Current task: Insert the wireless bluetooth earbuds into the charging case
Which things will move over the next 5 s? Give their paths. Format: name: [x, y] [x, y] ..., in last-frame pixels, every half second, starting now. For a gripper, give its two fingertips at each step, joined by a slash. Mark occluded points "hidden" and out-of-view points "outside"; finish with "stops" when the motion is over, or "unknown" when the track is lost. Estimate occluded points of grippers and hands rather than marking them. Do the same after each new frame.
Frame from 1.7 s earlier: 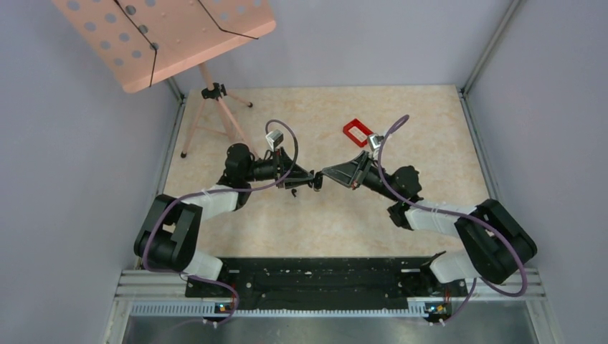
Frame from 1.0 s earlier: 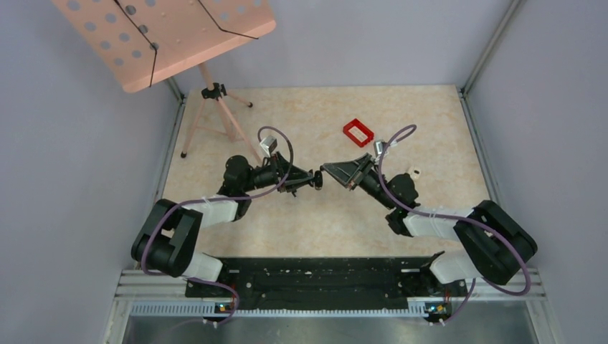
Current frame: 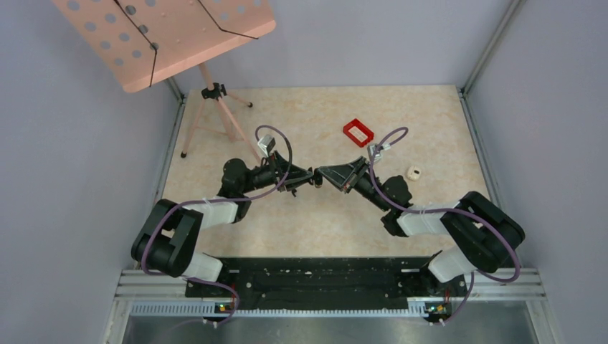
robot's right gripper: [319, 168]/[319, 168] [319, 163]/[319, 163] [318, 163]/[318, 164] [319, 164]/[319, 165] [321, 166]/[321, 166] [324, 163]/[323, 164] [323, 165]/[324, 168] [332, 152]/[338, 152] [316, 170]/[327, 165] [316, 176]/[325, 171] [316, 175]/[323, 172]

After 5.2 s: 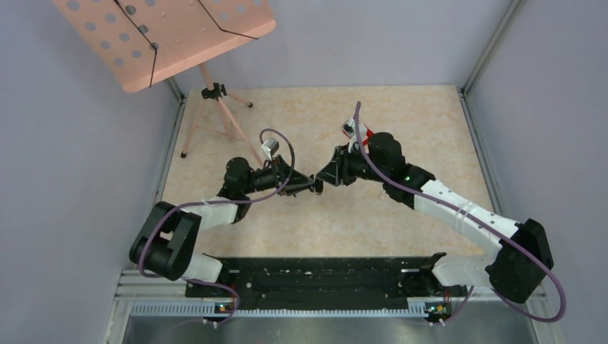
black charging case: [317, 185] [318, 185] [317, 185] [317, 184] [307, 181] [275, 173] [267, 185] [266, 190] [266, 192] [271, 193] [289, 191]
robot's left gripper: [314, 183]/[314, 180] [314, 183]/[314, 181] [313, 182]/[314, 180] [313, 182]/[314, 179] [309, 183]/[310, 181] [270, 172]/[271, 169] [263, 183]/[264, 180] [262, 188]/[264, 185] [263, 191]/[264, 188] [264, 193]/[265, 190] [284, 195]/[285, 192]
robot's right gripper: [316, 175]/[322, 173] [318, 174]/[320, 173] [319, 177]/[320, 177] [320, 179]/[322, 178] [354, 168]/[363, 168] [318, 205]/[329, 204] [292, 191]/[301, 190] [288, 189]/[295, 189] [290, 191]/[296, 190] [297, 194]/[301, 193] [319, 187]/[323, 187]

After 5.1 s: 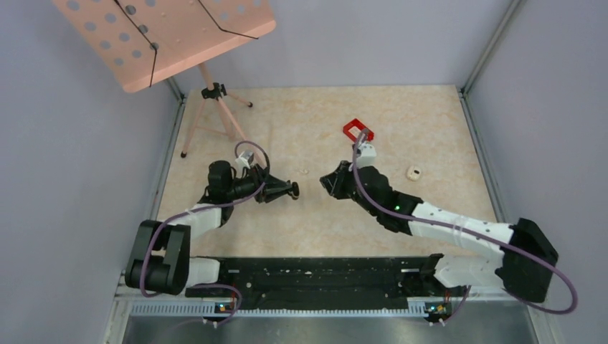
black charging case: [294, 190] [306, 166] stops
black earbud: hidden [326, 165] [319, 166] [313, 166] [309, 166] [309, 165] [309, 164] [308, 165] [307, 165] hidden hidden
robot's left gripper: [290, 189]/[291, 185] [302, 164]/[301, 161] [302, 164]/[302, 160] [302, 163]/[301, 159] [302, 164]/[301, 161] stops
robot's right gripper: [323, 178]/[326, 178] [327, 158]/[330, 158] [316, 159]/[318, 159] [310, 162]/[312, 161] [310, 160]/[312, 159] [311, 161]/[313, 160] [313, 159]/[315, 158] [312, 160]/[314, 159] [309, 162]/[311, 161] stops

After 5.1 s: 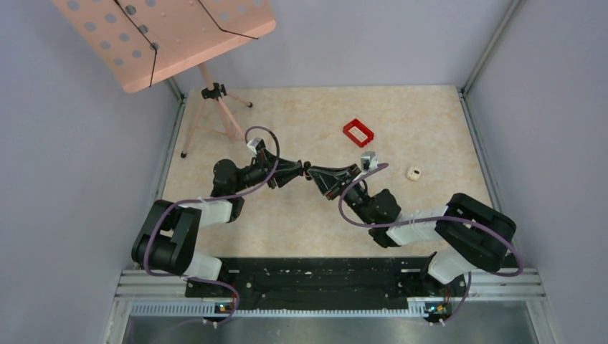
robot's right gripper: [310, 167]/[312, 166] [306, 173]/[314, 168] [307, 173]/[322, 164] [313, 171]/[321, 168] [311, 172]/[317, 170] [308, 174]/[314, 173] [306, 175]/[311, 174] [333, 164]/[340, 165] [316, 183]/[321, 184] [310, 178]/[314, 178] [320, 172]/[328, 169]

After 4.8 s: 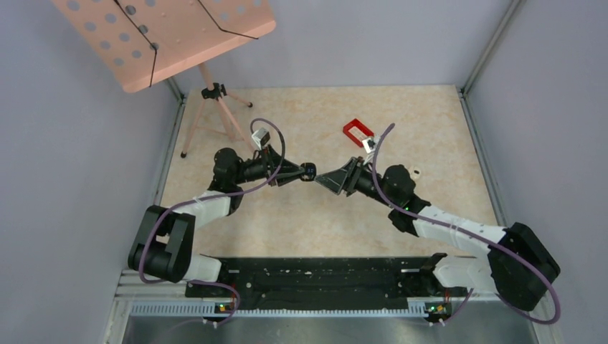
black charging case: [308, 172] [308, 173] [308, 173] [309, 172] [309, 171] [345, 166] [388, 158] [410, 155] [420, 154] [423, 156] [424, 163]
robot's left gripper: [305, 172]/[304, 169] [305, 174]/[305, 171] [305, 173]/[305, 170] [306, 173]/[305, 170] [306, 172]/[305, 169] [302, 174]/[304, 165] [292, 181]/[300, 174] [287, 187]/[296, 179] [285, 189]/[295, 181] [287, 193]/[298, 186] [288, 194]/[301, 188]
robot's right gripper: [315, 177]/[321, 175] [320, 170]/[325, 169] [313, 176]/[314, 176] [309, 174]/[310, 174] [310, 174]/[310, 175] [317, 171]/[318, 171] [393, 157]/[394, 158] [412, 160]/[413, 162] [421, 153]/[422, 155] [420, 158]/[422, 161] [422, 158]/[432, 171]

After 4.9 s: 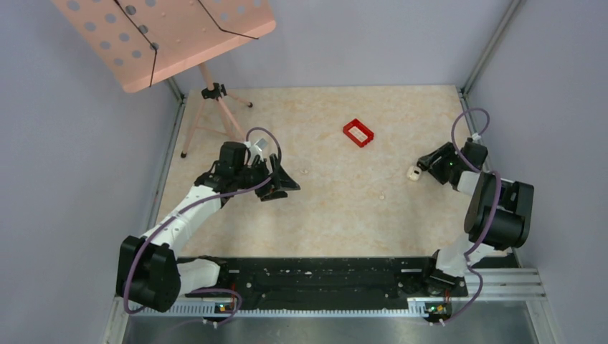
white charging case: [413, 173] [413, 173] [413, 173] [411, 173] [388, 172] [350, 176] [324, 187] [318, 192] [317, 193] stops
robot's left gripper: [288, 194]/[299, 187] [290, 191]/[303, 187] [286, 188]/[300, 184] [288, 189]/[302, 184] [285, 189]/[301, 182] [288, 187]/[301, 180] [296, 187]/[307, 177] [306, 187]/[313, 174] [311, 192]/[317, 182] [316, 188]/[317, 188] [317, 190]/[318, 188]
robot's right gripper: [421, 160]/[429, 170] [419, 164]/[433, 175] [406, 166]/[418, 173] [404, 169]/[418, 174] [396, 172]/[406, 175] [335, 175]/[344, 175] [320, 183]/[327, 182] [313, 188]/[320, 186] [312, 189]/[319, 187] stops

